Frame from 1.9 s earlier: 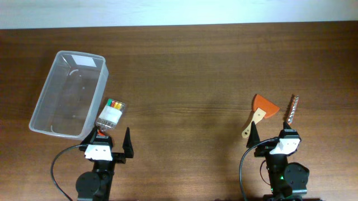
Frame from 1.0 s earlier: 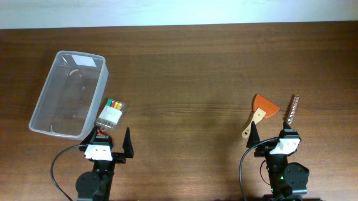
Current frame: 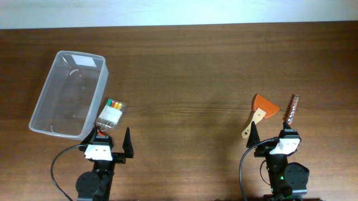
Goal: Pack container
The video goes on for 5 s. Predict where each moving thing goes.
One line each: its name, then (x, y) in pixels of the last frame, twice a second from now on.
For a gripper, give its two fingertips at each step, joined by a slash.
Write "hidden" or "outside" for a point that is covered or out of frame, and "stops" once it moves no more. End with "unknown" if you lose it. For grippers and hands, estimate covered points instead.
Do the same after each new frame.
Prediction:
clear plastic container: (70, 94) (70, 94) (70, 94) (70, 94) (70, 94) (70, 94) (70, 94) (71, 92) (73, 89) (76, 86) (102, 80)
robot's left gripper: (97, 127)/(127, 129) (97, 127)/(127, 129) (96, 127)/(126, 129) (78, 124)/(111, 120) (53, 119)/(86, 107) (48, 128)/(72, 107) (51, 141)/(64, 116) (57, 136)/(64, 122) (60, 132)/(62, 128) (62, 127)/(62, 127) (60, 107)/(61, 106)
robot's right gripper: (254, 122)/(283, 122) (254, 122)/(283, 122) (255, 122)/(284, 122) (255, 118)/(284, 119) (256, 93)/(288, 92) (252, 83)/(282, 81) stops

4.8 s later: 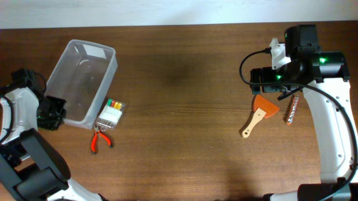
clear plastic container: (78, 84) (138, 74) (183, 91) (187, 105) (186, 109) stops
robot's left gripper: (62, 121)/(63, 120) (76, 78)/(77, 77) (144, 92)/(145, 92) (144, 108)/(145, 108) (129, 105)/(155, 106) (80, 74)/(112, 69) (53, 82)/(85, 70) (54, 82)/(85, 70) (54, 82)/(85, 70) (55, 85)/(86, 73) (55, 86)/(86, 74)
robot's right gripper: (251, 84)/(281, 82) (255, 85)/(285, 82) (263, 83)/(295, 81) (263, 84)/(296, 82) (263, 84)/(295, 83) (318, 76)/(351, 95) (312, 94)/(338, 113) (284, 98)/(309, 109) (276, 106)/(300, 115) (276, 105)/(299, 113) (279, 106)/(293, 111)

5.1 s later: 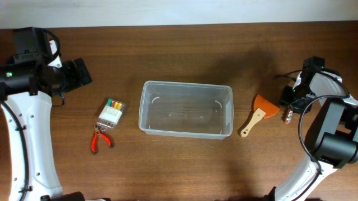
orange socket rail: (291, 109) (289, 109) (289, 108) (283, 98) (234, 77) (193, 109) (192, 122) stops
robot's right gripper: (280, 106)/(292, 111) (285, 108)/(288, 110) (286, 109)/(287, 109) (291, 89)/(292, 90) (206, 81)/(207, 80) (195, 112)/(195, 111) (194, 126)/(200, 104) (239, 52)/(273, 53) (265, 80)/(290, 99) (246, 108)/(266, 126) (242, 116)/(261, 133)

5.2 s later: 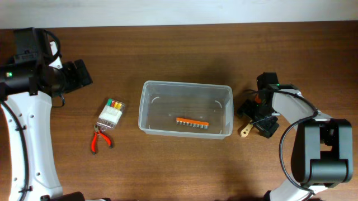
orange scraper with wooden handle: (260, 114) (260, 114) (260, 114) (260, 112) (236, 83) (178, 95) (182, 114) stops
robot's left gripper: (56, 88)/(87, 76) (56, 88)/(87, 76) (56, 88)/(87, 76) (56, 88)/(87, 76) (56, 88)/(87, 76) (56, 88)/(87, 76) (56, 88)/(87, 76) (55, 87)/(87, 77) (69, 87)/(101, 89) (98, 109)/(123, 114) (103, 114)/(126, 119)
robot's right gripper: (241, 118)/(261, 134) (247, 122)/(255, 129) (249, 125)/(252, 127) (250, 123)/(251, 124) (249, 73)/(252, 72) (190, 105)/(190, 102) (197, 118)/(198, 110) (194, 116)/(201, 91) (250, 42)/(284, 34) (285, 43)/(319, 47) (284, 43)/(318, 48)

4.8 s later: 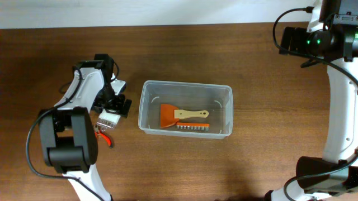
clear case of colored screwdrivers: (111, 114) (113, 115) (114, 115) (111, 103) (120, 93) (175, 89) (173, 102) (168, 110) (163, 109) stops
robot's left gripper: (102, 112)/(126, 116) (104, 116)/(127, 120) (107, 117)/(123, 120) (107, 118)/(123, 122) (102, 81)/(120, 84) (170, 82)/(181, 97) (168, 103)/(176, 117) (163, 99)/(174, 119) (155, 80)/(170, 101) (48, 84)/(89, 89) (57, 142)/(91, 136)
robot's right gripper: (284, 43)/(318, 47) (284, 44)/(318, 48) (284, 44)/(318, 48) (283, 44)/(318, 48) (283, 44)/(317, 48) (283, 45)/(317, 49) (283, 45)/(317, 49) (283, 45)/(317, 48) (283, 48)/(317, 50) (282, 51)/(316, 54) (282, 52)/(316, 54)

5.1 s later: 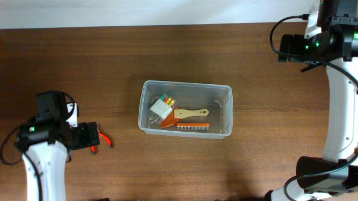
red-handled pliers: (101, 139) (101, 139) (101, 139) (101, 139) (101, 139) (101, 139) (101, 139) (98, 140) (92, 140) (90, 131) (90, 93)
robot's left gripper: (61, 143)/(93, 136) (71, 146)/(99, 140) (76, 144)/(102, 139) (78, 143)/(103, 137) (77, 146)/(102, 138) (71, 153)/(97, 143) (70, 148)/(96, 139) (73, 148)/(95, 140) (80, 145)/(88, 142) (83, 140)/(85, 140) (80, 95)/(82, 95)

